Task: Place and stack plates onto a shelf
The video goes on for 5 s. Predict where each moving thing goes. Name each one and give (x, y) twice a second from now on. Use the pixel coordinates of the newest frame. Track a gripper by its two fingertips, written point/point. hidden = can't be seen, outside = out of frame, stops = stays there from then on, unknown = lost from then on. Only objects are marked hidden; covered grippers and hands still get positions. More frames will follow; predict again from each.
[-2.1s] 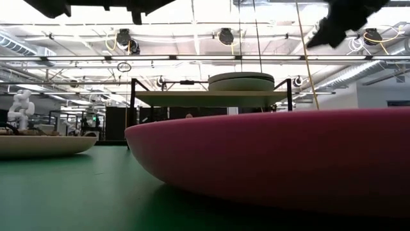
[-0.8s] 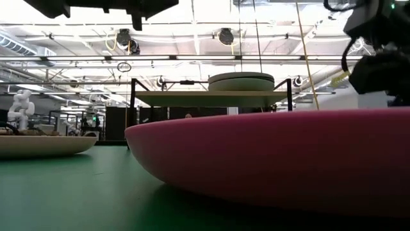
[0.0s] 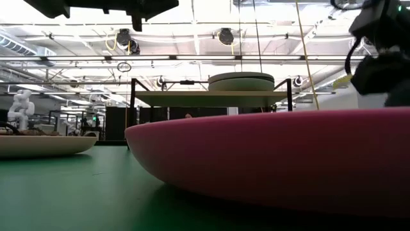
dark grey plate: hidden (375, 29) (211, 14) (181, 44) (179, 68) (179, 73) (179, 78) (178, 82) stops
robot's left gripper: (178, 2)/outside (177, 2)/outside (155, 3)/outside outside (145, 2)/outside (145, 2)/outside (145, 2)/outside (145, 3)/outside (145, 5)/(148, 2) (146, 28)/(148, 26) (137, 65)/(136, 65)
robot's right gripper: outside (322, 54)/(322, 55) (234, 31)/(234, 31) (207, 55)/(207, 55) (205, 71)/(205, 72) (206, 72)/(207, 73) (207, 73)/(207, 74) (206, 72)/(208, 75) (211, 35)/(212, 38) (243, 18)/(243, 22) (272, 14)/(271, 18)

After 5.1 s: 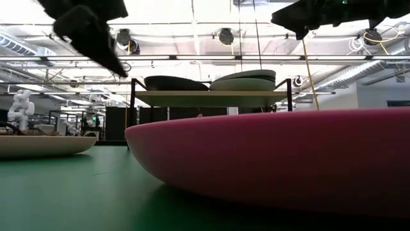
beige plate: (31, 146) (31, 146) (31, 146) (50, 126) (98, 78) (146, 30) (180, 31) (181, 62) (179, 74) (177, 81) (177, 81)
robot's left gripper: (130, 75)/(129, 74) (43, 116)/(37, 112) outside outside (41, 122)/(40, 122) (116, 24)/(116, 24) (171, 35)/(170, 36) (169, 60)/(168, 60) (171, 64)/(170, 66) (166, 38)/(165, 39) outside
robot's right gripper: (274, 14)/(272, 18) (276, 7)/(273, 12) (274, 10)/(273, 14) (275, 12)/(273, 17) (276, 11)/(274, 16) (277, 11)/(275, 17) (277, 8)/(274, 13) (277, 8)/(274, 13) (277, 8)/(274, 13) (276, 19)/(275, 24) (292, 70)/(292, 71)

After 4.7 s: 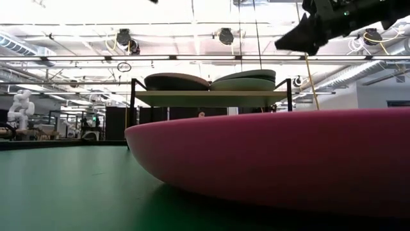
black plate: hidden hidden hidden hidden hidden hidden (257, 41) (206, 50) (180, 66) (177, 75) (177, 77)
robot's left gripper: (157, 9)/(157, 9) outside outside outside outside outside (147, 8)/(147, 3) (141, 7)/(142, 3) (141, 7)/(142, 3) (141, 7)/(142, 2) (147, 20)/(148, 17)
robot's right gripper: (278, 41)/(278, 45) (302, 92)/(301, 92) (317, 124)/(317, 121) (321, 136)/(321, 133) (326, 129)/(326, 129) (303, 64)/(303, 64) (253, 33)/(254, 33) (194, 39)/(194, 39) (187, 63)/(188, 62) (192, 61)/(195, 59) (224, 8)/(225, 9)

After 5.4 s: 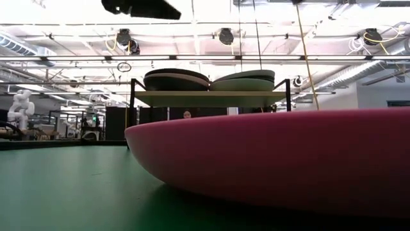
pink plate: (307, 159) (308, 159) (309, 157) (298, 121) (223, 29) (186, 25) (180, 58) (177, 72) stops
robot's left gripper: (178, 14)/(178, 14) (170, 47)/(159, 54) (167, 109)/(149, 124) (177, 126)/(172, 131) (164, 11)/(164, 11) (166, 31)/(165, 32) (156, 62)/(155, 63) (156, 61)/(153, 64) (157, 36)/(156, 39) outside (113, 7)/(113, 6)
robot's right gripper: outside outside outside outside outside outside outside outside outside outside outside/(334, 2)

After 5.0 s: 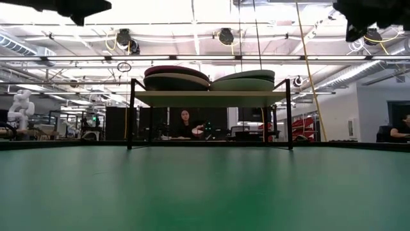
robot's left gripper: (113, 7)/(113, 6) (107, 32)/(107, 32) (101, 40)/(101, 40) (102, 50)/(102, 50) (100, 55)/(100, 55) stops
robot's right gripper: outside/(334, 2) (338, 17)/(338, 17) (338, 30)/(337, 30) (338, 40)/(337, 40) stops

